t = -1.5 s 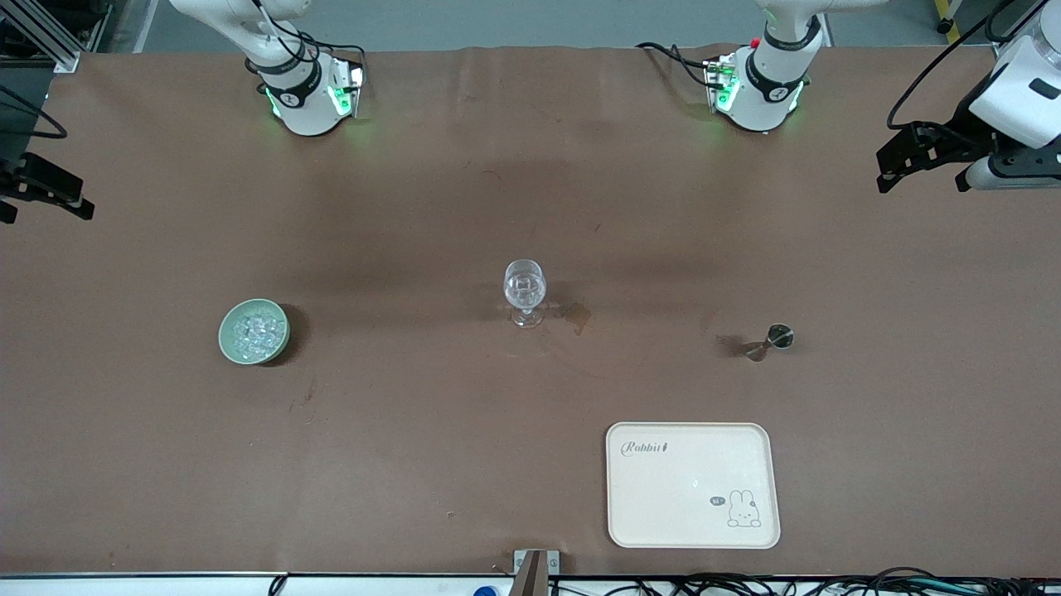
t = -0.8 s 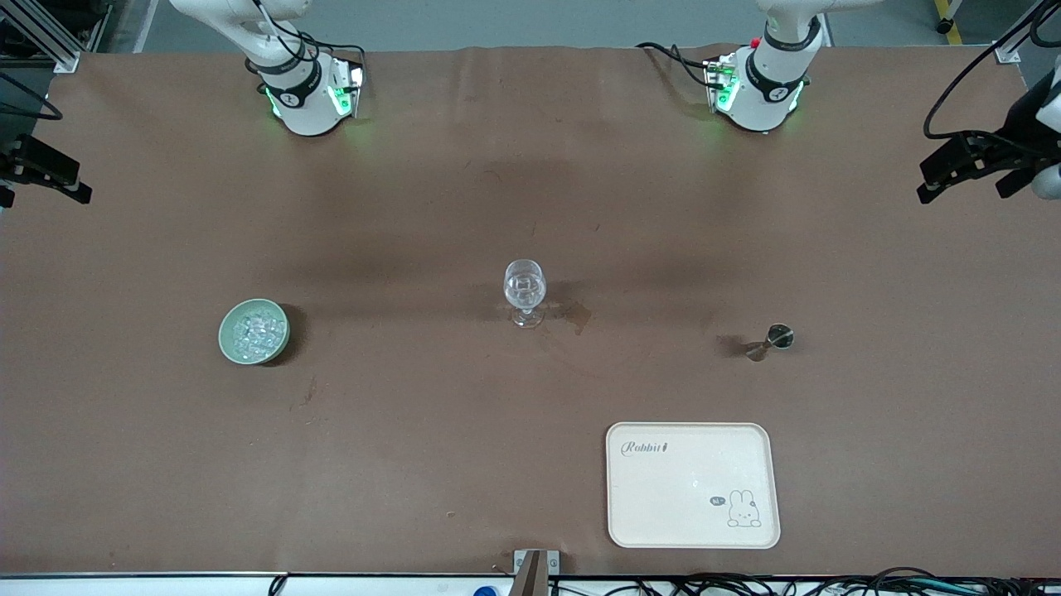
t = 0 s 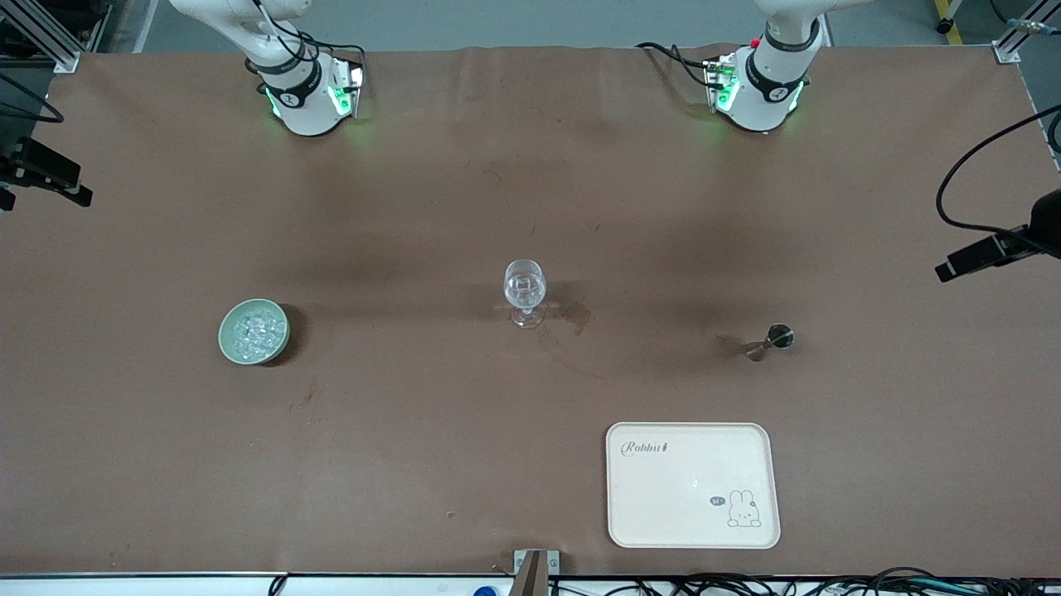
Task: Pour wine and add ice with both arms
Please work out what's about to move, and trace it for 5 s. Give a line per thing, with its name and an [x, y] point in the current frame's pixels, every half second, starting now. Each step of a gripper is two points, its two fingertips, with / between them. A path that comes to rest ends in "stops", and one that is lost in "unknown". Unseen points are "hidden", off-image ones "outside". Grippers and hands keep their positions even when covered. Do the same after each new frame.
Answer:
clear ice cube: [260, 331] [260, 331] [260, 331] [260, 331] [260, 331] [260, 331] [260, 331] [260, 331] [260, 331] [248, 335] [207, 326]
robot's left gripper: [940, 277]/[993, 261] [896, 315]/[925, 286] [858, 347]/[869, 307] [836, 365]/[836, 321] [807, 369]/[806, 329] [788, 365]/[788, 327] [773, 361]/[774, 327] [764, 358]/[766, 328] [761, 355]/[763, 330] [759, 352]/[760, 332] [758, 347]/[759, 337]
robot's right gripper: [16, 204]/[88, 200] [25, 234]/[94, 231] [77, 300]/[136, 299] [142, 332]/[193, 331] [189, 336]/[234, 335] [213, 335]/[254, 333] [237, 331]/[261, 330] [244, 328]/[261, 327] [247, 329]/[258, 328] [237, 336]/[248, 335] [194, 331]/[206, 330]

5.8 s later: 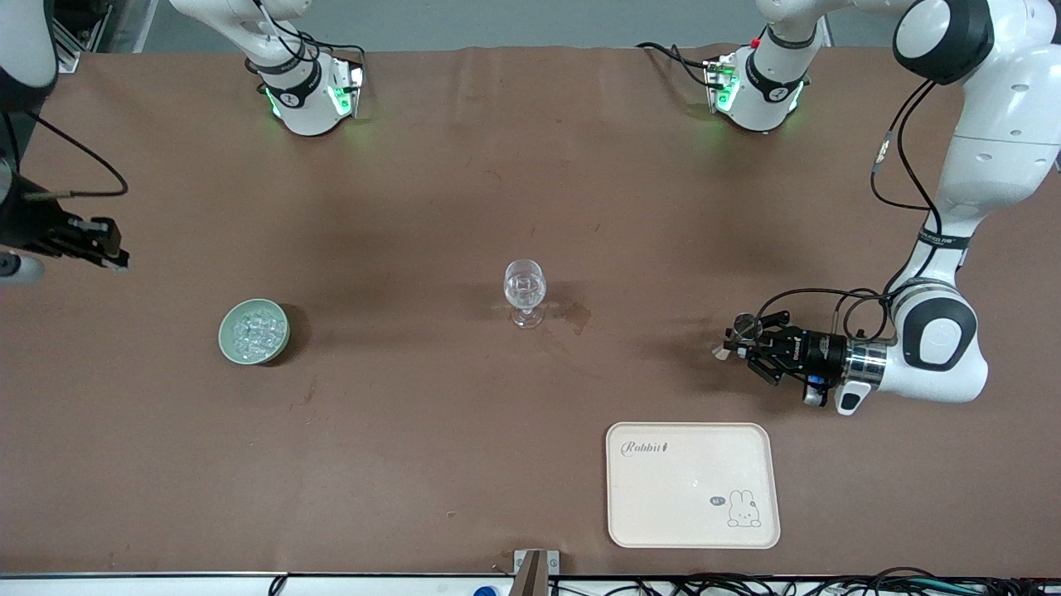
metal jigger: [736, 336] [689, 323] [635, 298] [585, 278] [565, 273] [555, 269] [548, 267] [543, 267] stops
clear ice cube: [121, 268] [106, 229] [93, 231] [84, 236] stops
robot's left gripper: [723, 343]/[725, 333] [678, 329]/[681, 319] [628, 312]/[631, 301] [579, 290]/[581, 279] [566, 282]/[568, 272] [563, 283]/[565, 272] [558, 280]/[560, 270] [552, 278]/[553, 267] [553, 282]/[554, 271] stops
robot's right gripper: [108, 260]/[124, 259] [93, 219]/[109, 218] [75, 216]/[91, 215] [71, 230]/[88, 229] stops

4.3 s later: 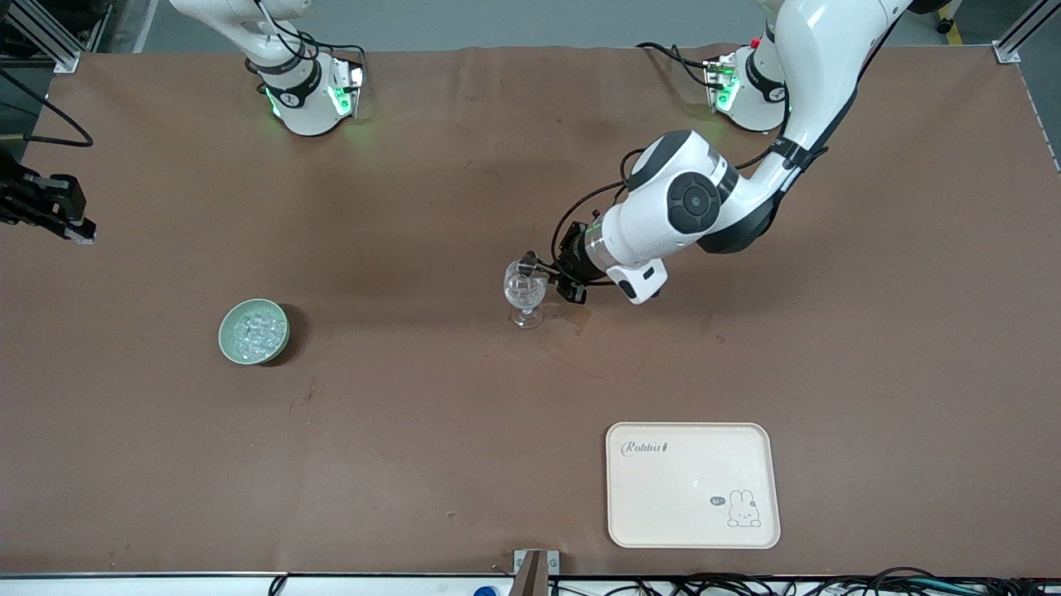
metal jigger: [539, 267] [539, 267] [542, 270] [574, 303] [657, 393] [725, 446] [729, 449] stops
clear ice cube: [86, 240] [87, 240] [88, 240] [90, 240] [106, 243] [194, 259] [308, 279] [421, 299] [508, 292] [533, 285] [535, 283]
robot's left gripper: [552, 280]/[553, 269] [556, 284]/[557, 273] [548, 279]/[548, 268] [582, 313]/[582, 301] [654, 403]/[651, 390] [727, 463]/[721, 451] [742, 469]/[737, 458] [731, 462]/[726, 451] [728, 464]/[723, 454] [734, 470]/[721, 445] [764, 482]/[740, 435]
robot's right gripper: [74, 233]/[91, 232] [75, 232]/[91, 231] [75, 231]/[92, 230] [76, 231]/[93, 230] [84, 232]/[101, 231] [185, 256]/[201, 257] [305, 282]/[318, 285] [408, 295]/[421, 299] [486, 289]/[498, 292] [508, 279]/[520, 282] [516, 274]/[527, 277]

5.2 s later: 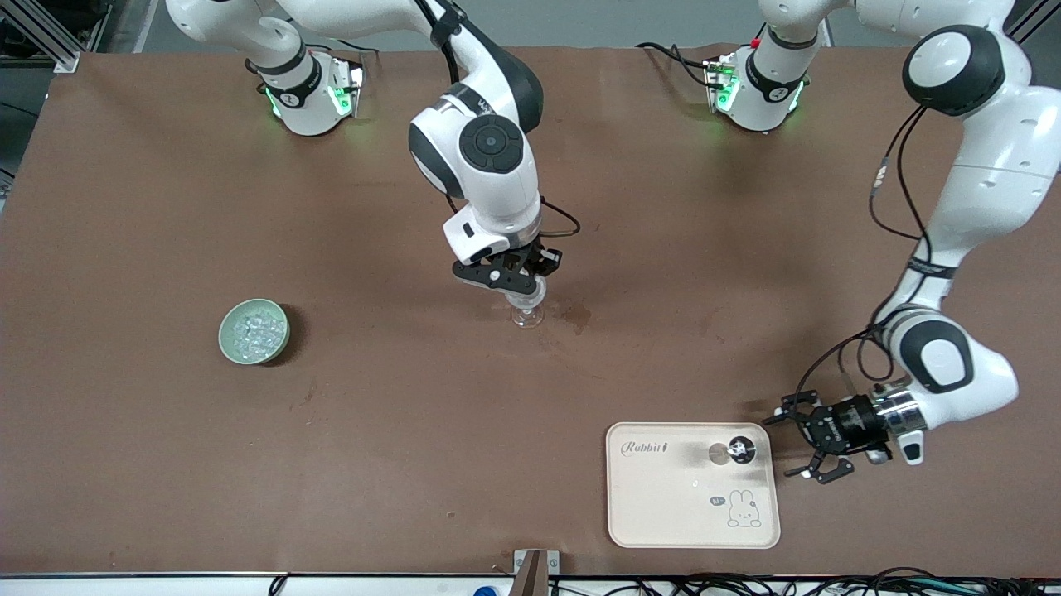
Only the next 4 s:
robot's left gripper: [786, 474]/[765, 427] [828, 435]/[827, 389] [853, 389]/[873, 347] [874, 325]/[922, 297] [899, 266]/[970, 256] [894, 198]/[966, 193] [887, 172]/[960, 170] stops
robot's right gripper: [515, 272]/[532, 276] [496, 268]/[544, 280] [462, 288]/[512, 303] [285, 302]/[340, 323] [172, 296]/[227, 315] [115, 272]/[174, 285] [57, 257]/[123, 261] [21, 217]/[95, 219] [44, 202]/[113, 196]

